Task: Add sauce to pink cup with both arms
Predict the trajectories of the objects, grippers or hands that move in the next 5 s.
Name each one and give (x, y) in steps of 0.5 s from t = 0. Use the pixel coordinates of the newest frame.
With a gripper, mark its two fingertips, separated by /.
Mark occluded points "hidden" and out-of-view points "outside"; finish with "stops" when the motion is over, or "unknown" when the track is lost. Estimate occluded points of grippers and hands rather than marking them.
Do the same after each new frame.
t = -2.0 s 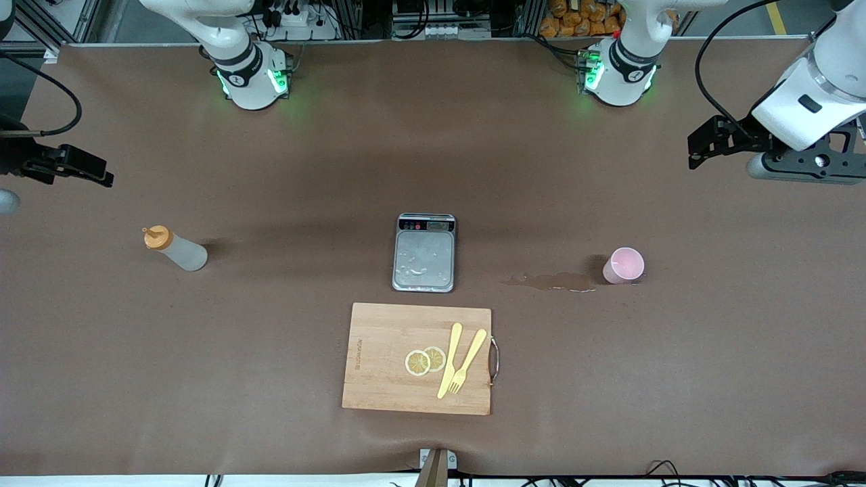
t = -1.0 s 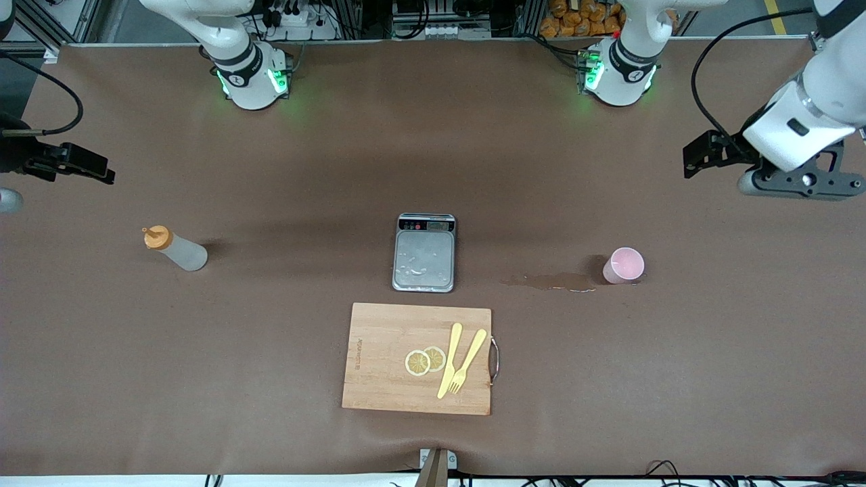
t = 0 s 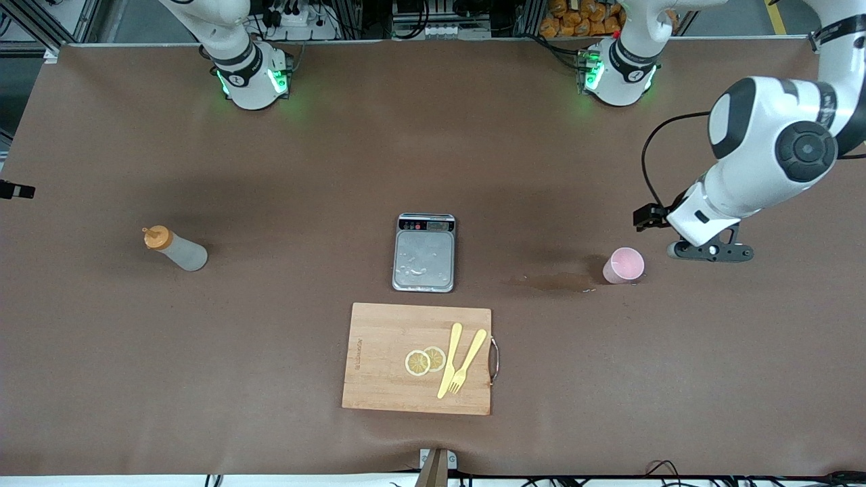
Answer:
pink cup: (624, 265) (624, 265) (625, 268) (629, 272) (636, 277) (636, 276) (636, 276) (637, 278) (637, 279) (615, 269) (565, 249)
robot's left gripper: (640, 227)/(684, 230) (627, 245)/(665, 246) (618, 256)/(654, 256) (618, 262)/(654, 262) (628, 267)/(664, 266) (637, 272)/(674, 270) (639, 271)/(669, 270) (647, 276)/(651, 276) (652, 285)/(654, 285) (637, 273)/(638, 273) (594, 255)/(595, 254)
robot's right gripper: outside/(34, 192) (26, 181)/(37, 204) (72, 202)/(68, 235) (111, 220)/(103, 256) (141, 230)/(133, 264) (156, 236)/(150, 270) (168, 240)/(163, 274) (178, 241)/(175, 275) (183, 241)/(181, 267) (186, 247)/(185, 262) (189, 254)/(189, 270)

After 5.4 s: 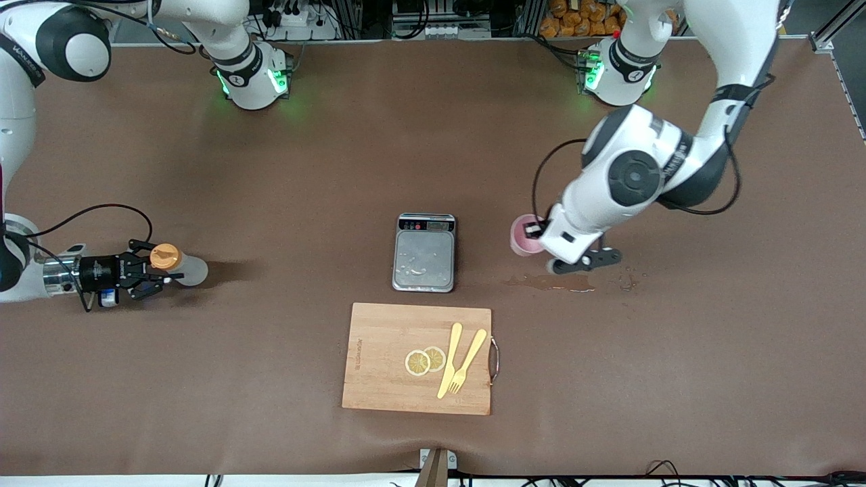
sauce bottle with orange cap: (180, 265) (187, 268) (195, 270) (206, 272) (225, 273) (257, 271) (291, 268) (317, 259) (339, 249) (344, 242) (337, 242)
pink cup: (529, 235) (478, 236) (427, 237) (415, 246) stops
robot's left gripper: (542, 235)/(544, 235) (461, 215)/(463, 215) (432, 228)/(433, 228) (426, 242)/(427, 241) (420, 249)/(430, 246) (411, 252)/(446, 242) (450, 241)/(490, 232) (534, 236)/(578, 230) (574, 238)/(619, 234) (615, 225)/(663, 225) (662, 201)/(712, 203)
robot's right gripper: (184, 258)/(184, 274) (180, 261)/(183, 278) (190, 262)/(194, 279) (205, 263)/(209, 278) (221, 264)/(225, 280) (244, 263)/(247, 279) (278, 256)/(280, 272) (301, 246)/(301, 263) (324, 235)/(324, 251) (322, 229)/(321, 245) (316, 230)/(315, 245)

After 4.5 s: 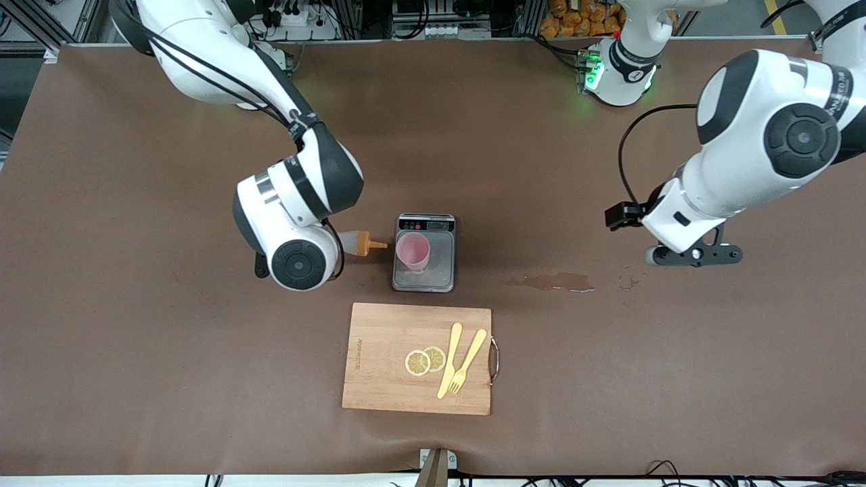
sauce bottle with orange cap: (344, 242) (337, 242) (336, 245) (338, 249) (344, 246) (338, 250) (280, 254) (218, 249) (178, 239) (167, 235) (178, 237)
robot's left gripper: (615, 226)/(663, 225) (660, 201)/(711, 204) (690, 181)/(743, 184) (703, 167)/(757, 170) (698, 165)/(754, 169) (702, 165)/(758, 169) (704, 164)/(760, 168) (708, 165)/(764, 169) stops
robot's right gripper: (322, 229)/(321, 245) (317, 230)/(315, 245) (317, 231)/(314, 247) (320, 235)/(317, 250) (327, 232)/(324, 247) (320, 235)/(318, 250) (264, 243)/(265, 260) (204, 239)/(208, 257) (175, 230)/(180, 246) (163, 228)/(167, 243) (181, 233)/(184, 247)

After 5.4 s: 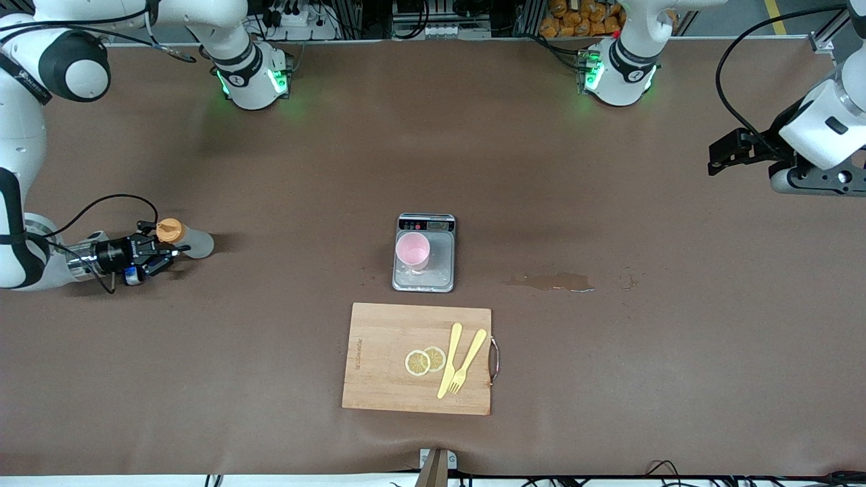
robot's right gripper: (187, 233)/(190, 246) (178, 231)/(183, 257) (140, 231)/(145, 265) (99, 222)/(112, 256) (85, 199)/(106, 231) (98, 169)/(133, 197) (90, 147)/(133, 174) (71, 128)/(118, 147) (62, 136)/(108, 148) (61, 144)/(109, 156) (66, 146)/(115, 157)

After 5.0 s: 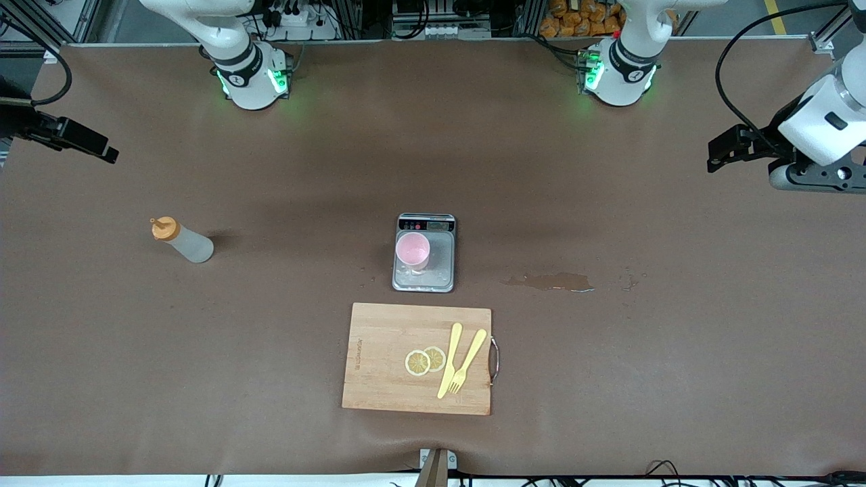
robot's right gripper: (66, 146)/(115, 157) (67, 147)/(115, 158) (67, 147)/(115, 158) (67, 147)/(115, 158) (67, 147)/(115, 158) (67, 147)/(115, 158) (67, 147)/(115, 158) (65, 151)/(115, 159) (60, 155)/(113, 159) (61, 164)/(119, 159) (60, 164)/(117, 160)

